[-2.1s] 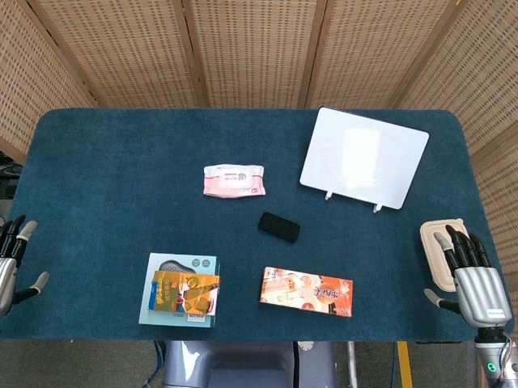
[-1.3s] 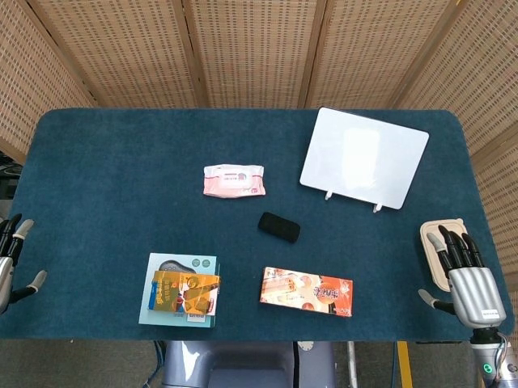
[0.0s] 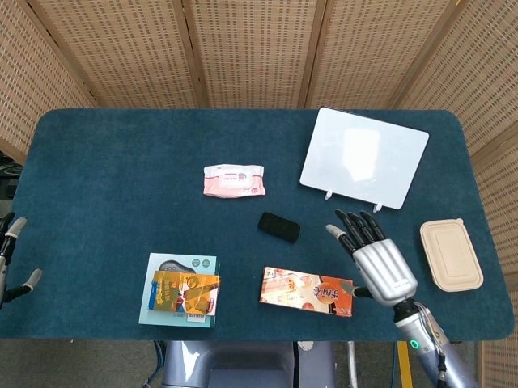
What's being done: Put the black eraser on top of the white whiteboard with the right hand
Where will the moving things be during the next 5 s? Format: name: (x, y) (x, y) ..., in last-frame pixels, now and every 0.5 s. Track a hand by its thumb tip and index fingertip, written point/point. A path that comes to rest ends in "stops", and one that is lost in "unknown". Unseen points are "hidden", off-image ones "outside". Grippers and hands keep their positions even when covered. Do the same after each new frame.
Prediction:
left hand: (40, 271)/(24, 219) (43, 270)/(29, 217) (44, 270)/(31, 218) (45, 270)/(33, 217) (47, 269)/(34, 217) (47, 268)/(36, 217) (49, 268)/(39, 217) (52, 268)/(41, 218) (54, 269)/(45, 219) (56, 270)/(48, 220) (58, 271)/(50, 221)
right hand: (342, 284)/(327, 226) (318, 270)/(305, 218) (299, 269)/(290, 227) (282, 262)/(275, 224) (276, 252)/(271, 215) (273, 248)/(272, 213) (275, 246)/(279, 212) (269, 244)/(274, 212) (261, 238)/(266, 207) (264, 238)/(270, 207) (266, 238)/(272, 208)

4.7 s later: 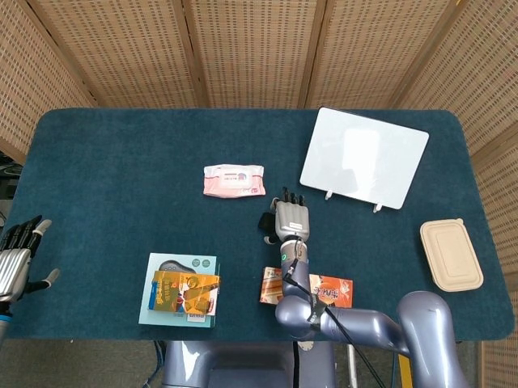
black eraser: (279, 227) (279, 227) (279, 227) (279, 227) (279, 228) (280, 229) (282, 228) (288, 218) (302, 195) (325, 167) (346, 145)
left hand: (57, 271)/(49, 221) (58, 271)/(50, 221) (58, 271)/(51, 221) (59, 271)/(51, 221) (59, 272)/(52, 221) (59, 272)/(52, 222) (60, 272)/(53, 222) (59, 271)/(51, 222) (58, 269)/(48, 220) (55, 267)/(43, 217) (53, 263)/(38, 214)
right hand: (265, 238)/(272, 208) (266, 238)/(273, 209) (267, 239)/(274, 210) (270, 239)/(277, 212) (273, 239)/(279, 216) (274, 238)/(280, 219) (276, 237)/(283, 219) (282, 226)/(291, 208) (296, 202)/(307, 185) (318, 175)/(331, 158) (338, 153)/(354, 136)

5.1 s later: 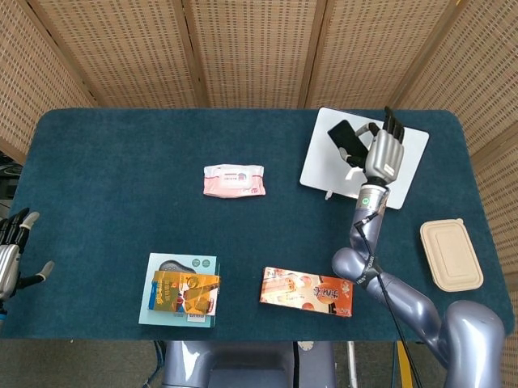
black eraser: (349, 142) (359, 147) (366, 151) (368, 155) (370, 158) (371, 161) stops
left hand: (53, 263)/(37, 213) (54, 263)/(39, 213) (55, 264)/(41, 214) (57, 264)/(44, 214) (58, 264)/(45, 215) (59, 264)/(47, 215) (60, 265)/(48, 216) (60, 267)/(48, 217) (59, 267)/(46, 217) (59, 270)/(47, 220) (63, 274)/(53, 224)
right hand: (341, 150)/(357, 133) (350, 153)/(367, 139) (358, 156)/(374, 143) (361, 159)/(377, 147) (363, 163)/(379, 151) (364, 165)/(379, 153) (364, 167)/(381, 155) (366, 169)/(400, 140) (373, 168)/(415, 133) (389, 190)/(425, 145) (412, 232)/(442, 179)

